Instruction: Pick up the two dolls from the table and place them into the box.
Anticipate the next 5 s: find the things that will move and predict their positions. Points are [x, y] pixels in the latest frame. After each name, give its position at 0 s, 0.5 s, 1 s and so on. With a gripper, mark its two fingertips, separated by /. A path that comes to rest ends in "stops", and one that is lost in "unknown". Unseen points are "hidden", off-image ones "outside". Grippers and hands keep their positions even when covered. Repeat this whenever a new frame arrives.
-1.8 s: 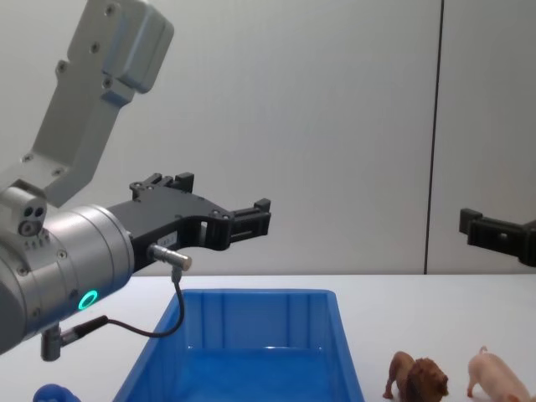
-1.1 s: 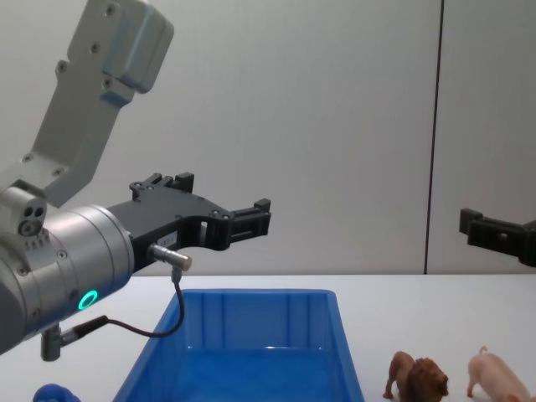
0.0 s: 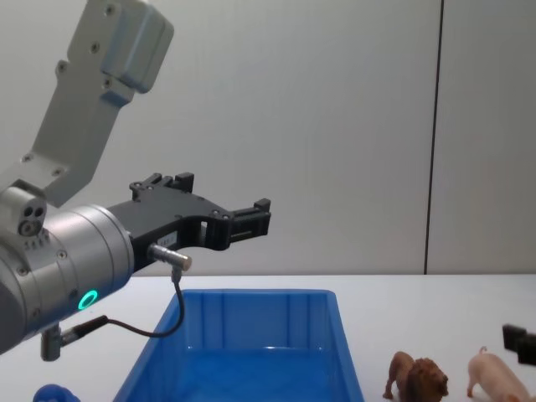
pink toy pig: [500, 382] [500, 382] [500, 382] [499, 373] [493, 345] [449, 276] [357, 263] [236, 377] [207, 388] stops
right gripper: [509, 337]/[534, 310] [498, 379]/[534, 350] [488, 395]/[534, 381] [488, 394]/[532, 383] [489, 365]/[522, 354] [445, 293]/[479, 282] [368, 259]/[403, 245] [302, 278]/[348, 257] [316, 280]/[375, 252] [373, 299]/[435, 271] [397, 356]/[459, 325]

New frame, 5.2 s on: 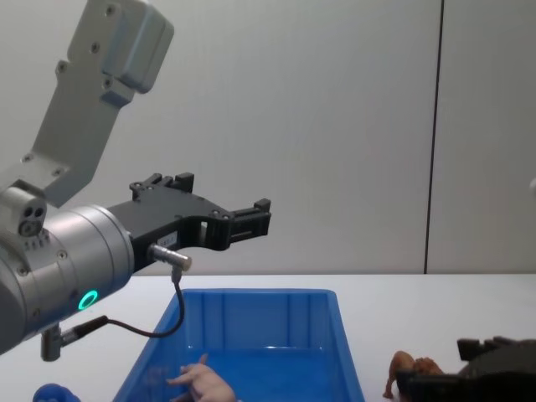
brown toy lion: [417, 381] [420, 379] [399, 327] [378, 274] [350, 245] [295, 311] [261, 351] stops
left gripper: [187, 181]/[264, 210] [187, 181]/[264, 210] [187, 181]/[264, 210] [187, 181]/[264, 210] [187, 181]/[264, 210] [187, 181]/[264, 210] [177, 185]/[255, 214] [154, 196]/[233, 224] [130, 206]/[210, 234] [74, 272]/[159, 299] [18, 338]/[107, 363]
right gripper: [403, 382]/[464, 349] [404, 389]/[446, 369] [383, 335]/[425, 316] [363, 281]/[404, 263] [342, 242]/[384, 225] [318, 267]/[372, 243] [323, 284]/[383, 256] [370, 290]/[429, 260] [418, 296]/[476, 264] [422, 296]/[479, 263] [425, 296]/[483, 263]

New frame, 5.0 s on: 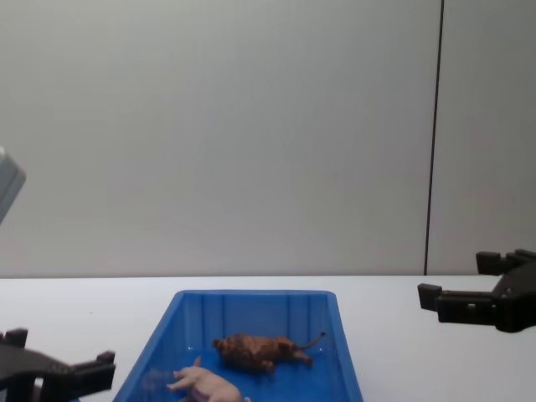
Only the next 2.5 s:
blue toy figure: [56, 400] [56, 400] [56, 390] [57, 372] [108, 281] [220, 337]
left gripper: [18, 338]/[107, 363] [23, 372]/[101, 391] [29, 379]/[90, 394] [38, 369]/[75, 381] [90, 277]/[125, 289] [195, 235]/[240, 253]

